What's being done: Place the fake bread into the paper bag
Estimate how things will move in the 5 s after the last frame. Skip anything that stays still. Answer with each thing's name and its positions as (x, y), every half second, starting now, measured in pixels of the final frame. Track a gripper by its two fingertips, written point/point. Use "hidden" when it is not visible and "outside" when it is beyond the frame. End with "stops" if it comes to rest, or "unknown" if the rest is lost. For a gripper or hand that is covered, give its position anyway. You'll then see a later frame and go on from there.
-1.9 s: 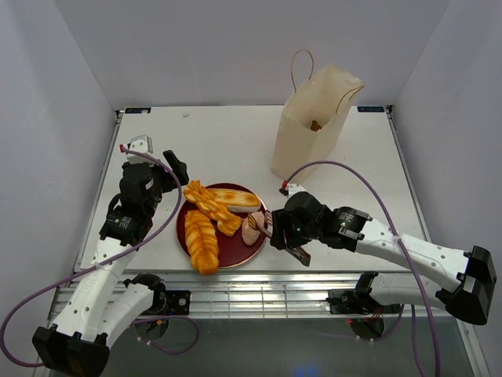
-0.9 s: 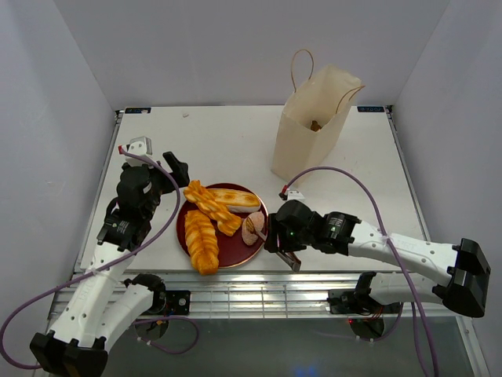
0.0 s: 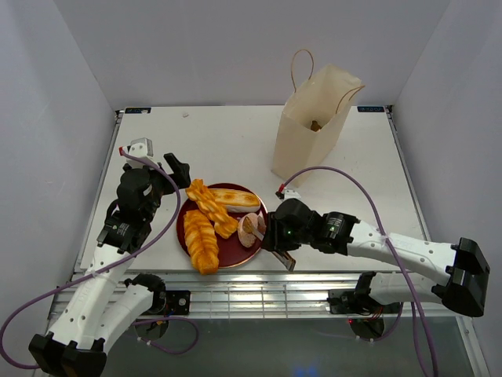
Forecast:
round pinkish bun: (250, 229) (249, 219) (253, 201) (264, 143) (301, 97) (332, 74) (336, 76) (322, 121) (312, 126) stops
metal tongs: (271, 244) (274, 238) (281, 225) (288, 176) (314, 133) (340, 105) (346, 98) (345, 94) (342, 100) (308, 145) (272, 190)
robot's right gripper: (262, 245)/(272, 244) (266, 238)/(275, 237) (273, 225)/(281, 223) (273, 178)/(283, 174) (313, 124)/(325, 122) (334, 105)/(346, 105) (336, 99)/(355, 99) (334, 95)/(354, 95) (333, 106)/(352, 99) (295, 156)/(307, 147) (263, 200)/(272, 189)

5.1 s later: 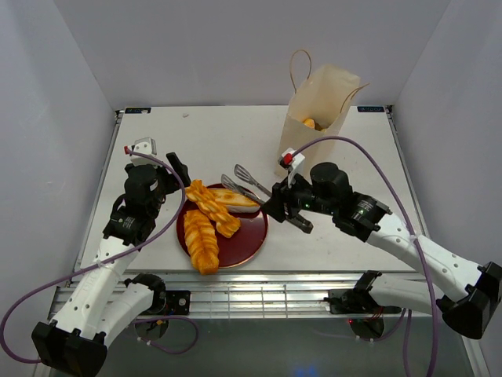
large braided loaf: (202, 242) (202, 242) (202, 242) (202, 242) (201, 242) (199, 243) (200, 237) (206, 224) (227, 174) (269, 106) (314, 72)
metal tongs: (269, 200) (262, 229) (253, 248) (245, 258) (243, 260) (242, 261) (245, 256) (253, 247) (272, 214) (300, 165) (328, 132)
robot's right gripper: (260, 207)/(269, 198) (251, 241)/(261, 234) (244, 254)/(256, 250) (235, 263)/(247, 259) (233, 265)/(244, 261) (233, 265)/(240, 263) (235, 262)/(241, 260) (243, 250)/(248, 248) (262, 219)/(267, 216) (289, 162)/(296, 161) (326, 126)/(334, 127)

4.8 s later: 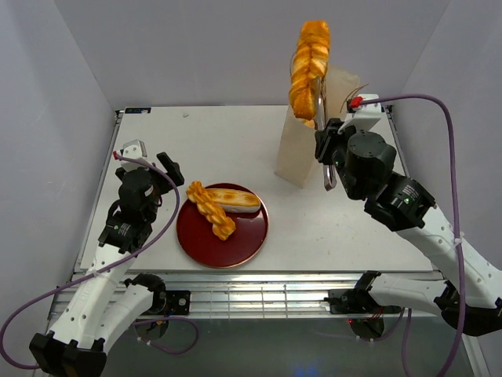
large braided loaf: (310, 71) (323, 74) (316, 89) (320, 128) (322, 129) hidden (322, 129) stops
thin twisted bread: (211, 210) (211, 210) (211, 210) (211, 210) (211, 210) (211, 210) (211, 210) (210, 210) (210, 210) (209, 210) (209, 198)
metal tongs: (325, 134) (334, 129) (330, 130) (329, 126) (306, 133) (282, 172) (263, 209) (254, 228) (253, 228) (253, 229) (255, 218)
robot's right gripper: (318, 132)/(325, 131) (330, 125)/(337, 126) (320, 128)/(336, 129) (318, 126)/(334, 126) (297, 138)/(309, 131) (272, 182)/(280, 172) (256, 217)/(264, 207) (250, 237)/(257, 227) (250, 236)/(257, 226) (250, 235)/(254, 229) (248, 225)/(252, 219)

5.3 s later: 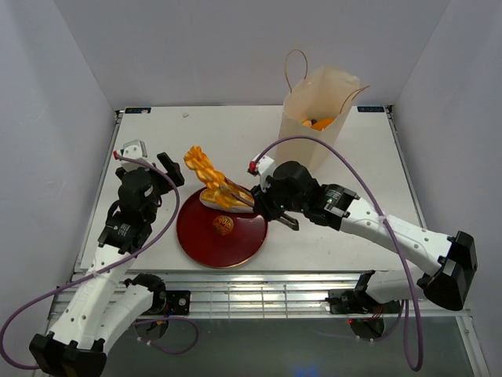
thin twisted bread: (211, 177) (253, 120) (293, 85) (323, 76) (319, 99) (317, 116) (315, 126) stops
metal tongs: (260, 204) (289, 173) (315, 151) (331, 142) (331, 139) (328, 140) (329, 155) (336, 177) (331, 185) (323, 191) (315, 212)
robot's right gripper: (254, 208)/(260, 202) (281, 169)/(289, 164) (311, 148)/(321, 146) (327, 139)/(337, 138) (319, 139)/(337, 137) (320, 137)/(337, 134) (318, 158)/(333, 154) (328, 179)/(343, 178) (322, 193)/(337, 193) (314, 192)/(328, 191) (307, 216)/(319, 214)

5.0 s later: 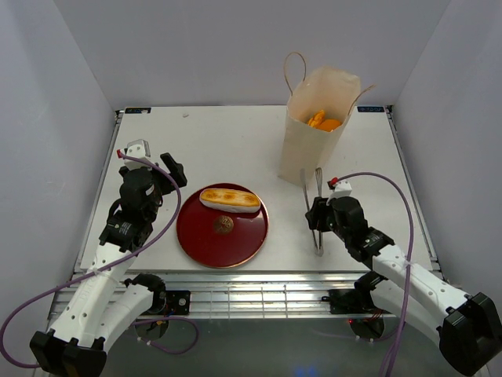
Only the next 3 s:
metal tongs: (315, 211) (311, 224) (311, 226) stops
robot's right gripper: (307, 213)/(319, 212) (304, 225)/(316, 224) (302, 228)/(317, 227) (301, 230)/(319, 229) (299, 223)/(319, 221) (306, 191)/(329, 190) (313, 179)/(338, 180)

